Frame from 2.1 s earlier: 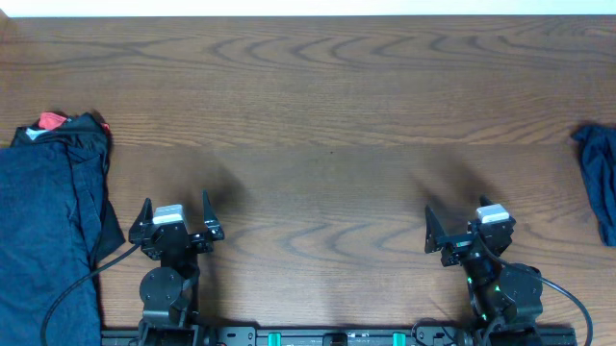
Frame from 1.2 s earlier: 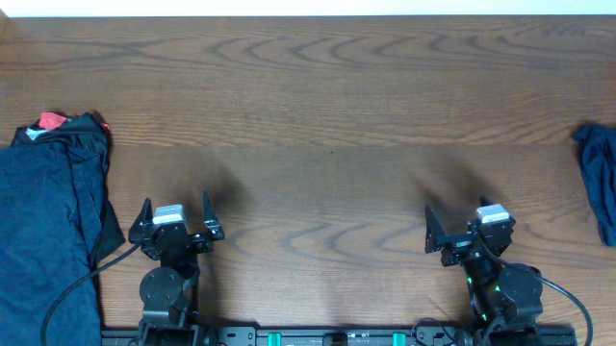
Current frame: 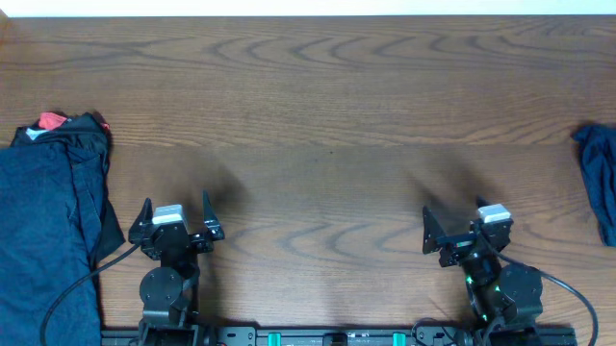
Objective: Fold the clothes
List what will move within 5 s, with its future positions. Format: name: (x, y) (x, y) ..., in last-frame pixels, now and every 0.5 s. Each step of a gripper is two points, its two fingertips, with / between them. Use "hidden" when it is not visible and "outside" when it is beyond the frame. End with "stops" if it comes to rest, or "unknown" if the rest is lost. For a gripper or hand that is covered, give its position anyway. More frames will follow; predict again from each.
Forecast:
robot's left gripper: (152, 200)/(204, 192) (164, 201)/(215, 196) (149, 165)/(207, 161) (149, 172)/(204, 161) (85, 188)/(134, 159) (53, 224)/(92, 185) (59, 241)/(93, 205) (61, 250)/(94, 215) (63, 241)/(86, 215) (78, 235)/(79, 234) (80, 231)/(81, 230)
robot's right gripper: (426, 207)/(474, 198) (424, 204)/(470, 200) (408, 188)/(453, 188) (407, 197)/(452, 195) (408, 205)/(453, 202) (408, 217)/(453, 214) stops

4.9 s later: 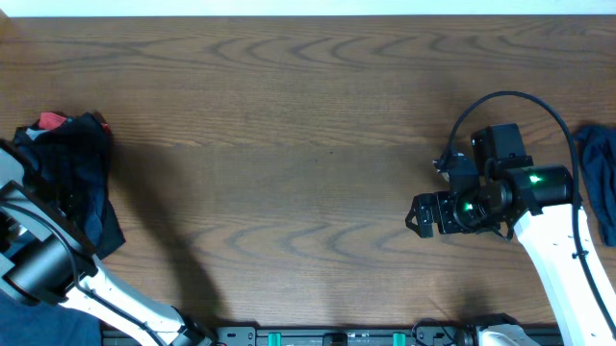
navy blue shorts: (48, 242) (65, 231) (125, 210) (176, 205) (227, 201) (250, 200) (267, 203) (283, 205) stops
robot's left gripper: (79, 234)/(80, 233) (80, 162)/(81, 161) (175, 126)/(177, 125) (266, 128)/(267, 128) (353, 158)/(355, 159) (386, 184)/(387, 185) (368, 174)/(410, 195) (237, 135)/(276, 131) (198, 216)/(232, 201) (180, 282)/(210, 253) (172, 268)/(173, 267)
robot's right gripper: (409, 222)/(454, 218) (408, 219)/(453, 215) (407, 210)/(451, 206) (454, 189)/(500, 201) (488, 161)/(537, 180) (490, 157)/(540, 176) (491, 155)/(541, 174) (475, 149)/(521, 166) (473, 140)/(519, 157) (465, 142)/(509, 158) (462, 145)/(507, 160)

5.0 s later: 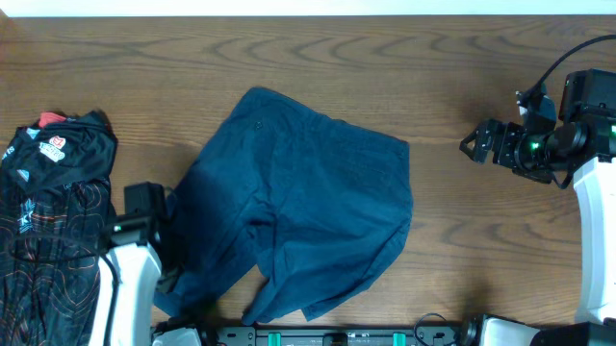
navy blue shorts: (287, 206) (278, 200) (269, 192) (269, 192) (269, 192) (297, 186) (325, 181) (355, 178) (357, 172) (331, 160) (320, 155)
robot's left gripper: (172, 268)/(173, 267) (163, 246)/(163, 246) (148, 182)/(148, 181) (181, 111)/(196, 100) (179, 129)/(198, 118) (176, 137)/(192, 129) (216, 148)/(232, 142) (273, 200)/(276, 200) (284, 195)/(285, 195) (216, 140)/(216, 140) (206, 142)/(207, 141)
robot's right gripper: (462, 145)/(507, 160) (462, 147)/(506, 162) (462, 148)/(506, 163) (436, 159)/(479, 166) (375, 174)/(407, 175) (389, 167)/(389, 167) (481, 161)/(481, 161) (464, 144)/(484, 160) (490, 126)/(502, 135) (479, 136)/(490, 142) (456, 135)/(493, 149)

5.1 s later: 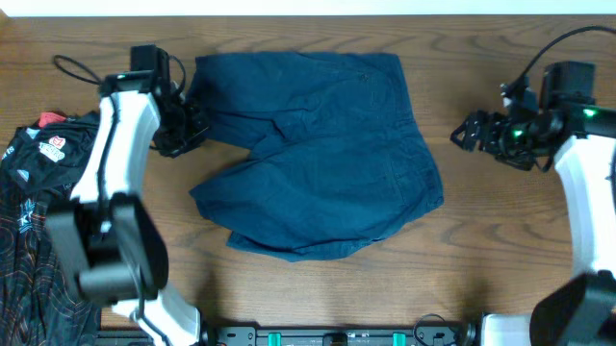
navy blue shorts: (320, 155) (318, 155) (318, 155) (318, 153) (320, 151) (320, 147) (317, 138) (320, 136) (339, 153) stops
robot's left gripper: (201, 142)/(202, 141) (190, 202)/(192, 202) (215, 263)/(230, 254) (220, 240)/(237, 226) (259, 221)/(274, 211) (258, 217)/(259, 216) (250, 199)/(251, 199) (218, 176)/(224, 173) (223, 212)/(248, 204) (271, 268)/(295, 268) (288, 278)/(314, 276)
robot's right gripper: (451, 138)/(487, 152) (423, 180)/(450, 192) (417, 181)/(443, 196) (417, 178)/(443, 193) (417, 177)/(444, 192) (431, 185)/(431, 185) (438, 159)/(438, 159) (455, 122)/(455, 122) (462, 130)/(462, 130) stops

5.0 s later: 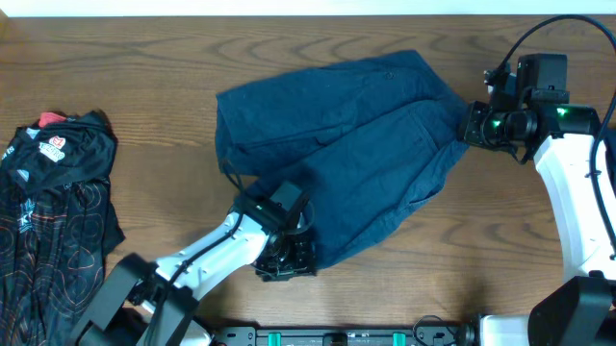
navy blue shorts: (340, 154) (338, 151) (336, 138) (345, 124) (378, 126) (390, 147) (496, 187) (520, 183) (495, 161) (469, 140) (475, 124)
robot's left gripper: (290, 278)/(315, 276) (308, 279)/(309, 279) (260, 234)/(261, 234) (225, 181)/(226, 181) (180, 125)/(182, 125) (117, 138)/(118, 138) (36, 164)/(37, 164) (201, 86)/(202, 86) (279, 97)/(290, 98) (327, 121)/(339, 120) (367, 151)/(381, 150)
robot's right gripper: (459, 128)/(459, 128) (459, 128)/(459, 128) (460, 125)/(460, 125) (483, 82)/(483, 82) (528, 53)/(528, 53) (566, 69)/(566, 69) (600, 105)/(600, 105) (535, 59)/(535, 59) (448, 18)/(448, 18) (492, 7)/(492, 7) (557, 8)/(557, 8)

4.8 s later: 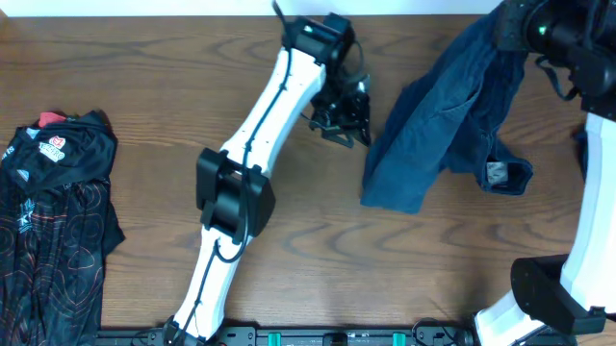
navy blue shorts: (454, 127) (506, 119) (507, 120) (507, 120) stops
robot's left gripper: (358, 145)/(372, 145) (370, 160)/(384, 158) (393, 164)/(406, 165) (390, 153)/(402, 159) (398, 152)/(409, 159) (405, 169)/(414, 178) (390, 157)/(402, 167) (389, 142)/(402, 153) (395, 138)/(407, 148) (404, 134)/(415, 147) (406, 161)/(415, 174)
robot's right gripper: (519, 6)/(519, 6) (598, 12)/(598, 12) (597, 17)/(597, 17) (592, 18)/(592, 18) (588, 19)/(588, 19) (586, 19)/(586, 19) (583, 18)/(583, 18) (582, 18)/(582, 18) (578, 19)/(578, 19) (572, 19)/(572, 19) (569, 22)/(569, 22)

